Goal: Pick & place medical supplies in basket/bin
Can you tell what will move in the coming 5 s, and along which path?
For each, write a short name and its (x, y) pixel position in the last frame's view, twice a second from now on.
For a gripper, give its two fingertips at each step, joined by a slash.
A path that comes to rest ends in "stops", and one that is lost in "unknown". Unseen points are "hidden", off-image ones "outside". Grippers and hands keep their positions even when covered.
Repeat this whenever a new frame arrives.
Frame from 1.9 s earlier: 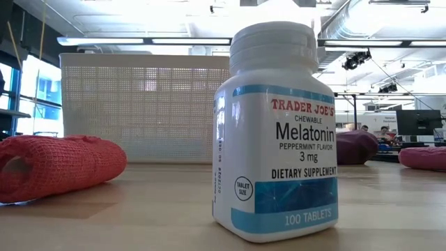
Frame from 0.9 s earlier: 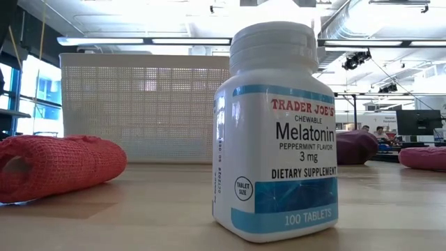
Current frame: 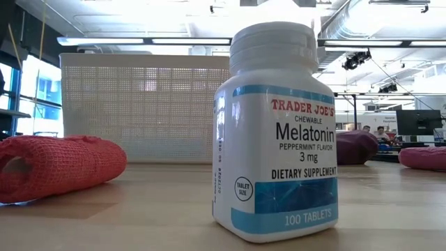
robot's left gripper: outside outside (170, 56)/(174, 52) (139, 100)/(144, 99) (135, 116)/(140, 118) (131, 123)/(138, 125) (133, 112)/(142, 113) (158, 65)/(164, 59) (148, 25)/(156, 13) (94, 8)/outside (54, 89)/(113, 74)
robot's right gripper: outside outside outside outside outside outside outside outside (292, 42)/(315, 70) (314, 67)/(337, 97) (342, 58)/(359, 92)

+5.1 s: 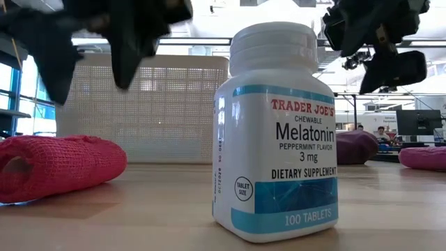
red bandage roll: (59, 168) (79, 166) (129, 104) (179, 42) hidden hidden hidden hidden hidden hidden hidden
robot's left gripper: (51, 109)/(122, 95) (53, 199)/(124, 197) (147, 83)/(166, 73) (204, 4)/outside (204, 77)/(212, 70) (201, 109)/(213, 101) (202, 92)/(222, 73) (196, 9)/outside outside outside outside
robot's right gripper: (348, 55)/(364, 90) (381, 42)/(391, 81) (379, 44)/(390, 80) (347, 47)/(366, 79) (304, 46)/(325, 75) (300, 44)/(321, 73) (293, 51)/(313, 78) (279, 104)/(308, 133) (263, 147)/(295, 172) (265, 147)/(274, 156) outside

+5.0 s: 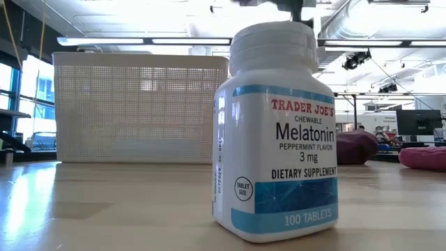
robot's left gripper: outside outside outside outside outside (192, 40)/(201, 32) (186, 97)/(195, 91) (186, 110)/(199, 101) (188, 106)/(210, 87) (205, 50)/(222, 22) outside
robot's right gripper: outside outside outside outside outside outside outside/(270, 4) outside/(271, 6) (277, 9)/(289, 38) (357, 88)/(378, 98) (413, 139)/(436, 140)

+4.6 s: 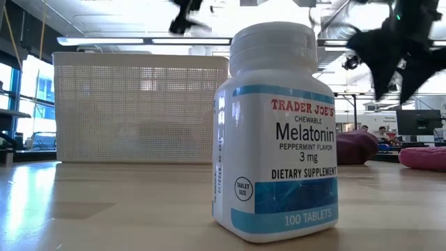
pink bandage roll: (428, 158) (428, 158) (428, 158) (428, 158) (428, 158) (428, 158) (430, 158) (423, 150) (404, 130) hidden hidden
robot's left gripper: (211, 31)/(224, 1) outside outside outside outside outside outside outside outside outside outside
robot's right gripper: (379, 102)/(401, 106) (409, 139)/(432, 140) (407, 137)/(432, 138) (379, 116)/(402, 118) (391, 140)/(402, 133) (407, 155)/(425, 144) (445, 171)/outside (435, 169)/outside (419, 153)/(427, 150) (318, 69)/(327, 76) outside/(269, 4)

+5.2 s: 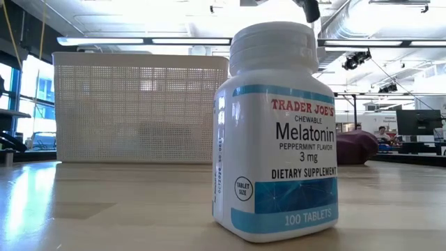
robot's left gripper: outside outside outside outside outside outside (203, 3)/outside (176, 60)/(184, 56) (187, 82)/(192, 76) (185, 88)/(188, 86) (184, 94)/(188, 89)

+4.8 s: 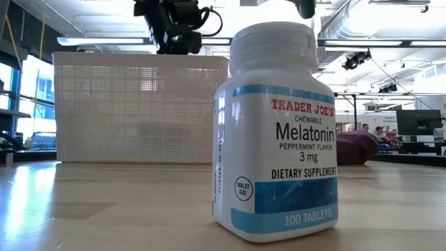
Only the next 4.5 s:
robot's left gripper: (184, 89)/(187, 84) (182, 107)/(188, 98) (182, 101)/(193, 85) (187, 68)/(197, 49) (188, 87)/(196, 87) (194, 117)/(199, 112) (192, 92)/(196, 89) (206, 33)/(209, 25) outside outside
robot's right gripper: outside outside outside outside/(290, 18) outside/(321, 23) outside/(331, 13) outside/(367, 19) outside outside outside

